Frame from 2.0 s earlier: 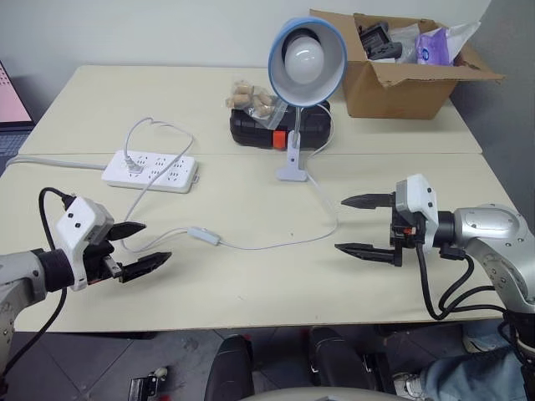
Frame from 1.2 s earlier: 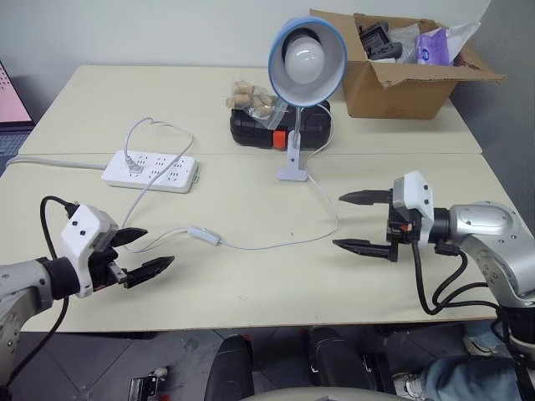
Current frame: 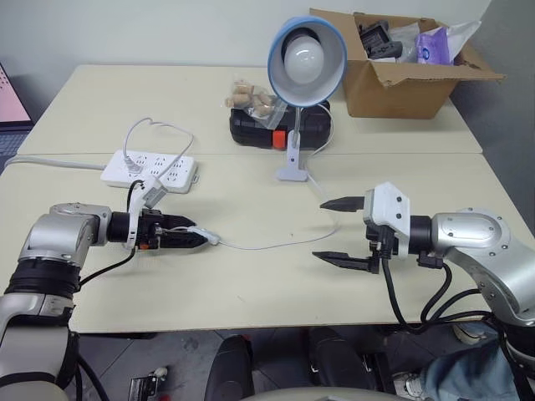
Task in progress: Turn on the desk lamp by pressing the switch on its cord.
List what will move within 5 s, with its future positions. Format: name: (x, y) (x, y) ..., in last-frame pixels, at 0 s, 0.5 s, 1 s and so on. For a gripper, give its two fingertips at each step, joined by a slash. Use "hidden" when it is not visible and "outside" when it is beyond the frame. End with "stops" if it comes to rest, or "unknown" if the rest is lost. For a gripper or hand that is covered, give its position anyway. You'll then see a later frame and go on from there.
white inline cord switch: (203, 236) (202, 239) (203, 244) (234, 227) (251, 230) (253, 231) (253, 230) (252, 229) (265, 214) (277, 198) (281, 190)
left gripper: (196, 225)/(207, 240) (196, 229)/(209, 246) (197, 238)/(209, 252) (231, 221)/(242, 236) (247, 224)/(256, 240) (249, 224)/(257, 242) (247, 224)/(254, 239) (246, 224)/(252, 237) (257, 209)/(265, 223) (268, 195)/(278, 208) (272, 187)/(283, 200)
right gripper: (319, 206)/(312, 253) (324, 208)/(315, 256) (324, 207)/(316, 253) (324, 204)/(315, 250) (325, 203)/(315, 248) (326, 204)/(315, 249) (326, 206)/(317, 251) (327, 208)/(318, 252) (308, 211)/(301, 237) (289, 214)/(284, 222) (282, 204)/(273, 192)

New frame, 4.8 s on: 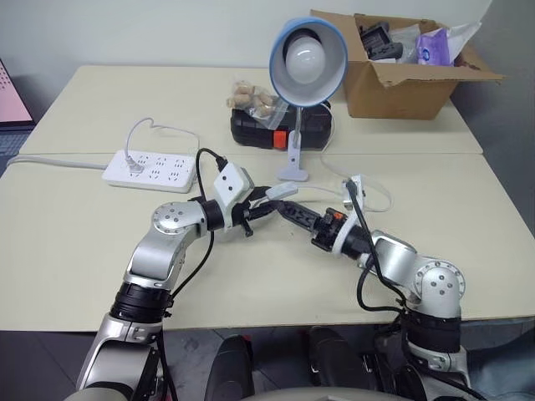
right gripper: (279, 207)/(274, 202) (285, 199)/(271, 177) (283, 199)/(270, 177) (280, 198)/(271, 184) (278, 198)/(273, 190) (280, 194)/(273, 183) (280, 195)/(274, 185) (279, 195)/(273, 185) (278, 194)/(270, 185) (278, 195)/(271, 188) (278, 197)/(272, 191)

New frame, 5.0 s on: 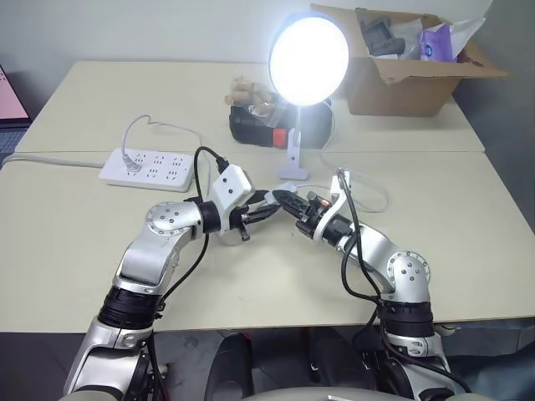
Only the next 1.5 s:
white inline cord switch: (281, 193) (281, 193) (281, 196) (287, 226)
left gripper: (270, 191)/(282, 205) (270, 191)/(282, 205) (270, 195)/(281, 208) (278, 222)/(286, 236)
right gripper: (278, 197)/(272, 191) (278, 198)/(273, 191) (317, 218)/(297, 230) (342, 206)/(331, 248)

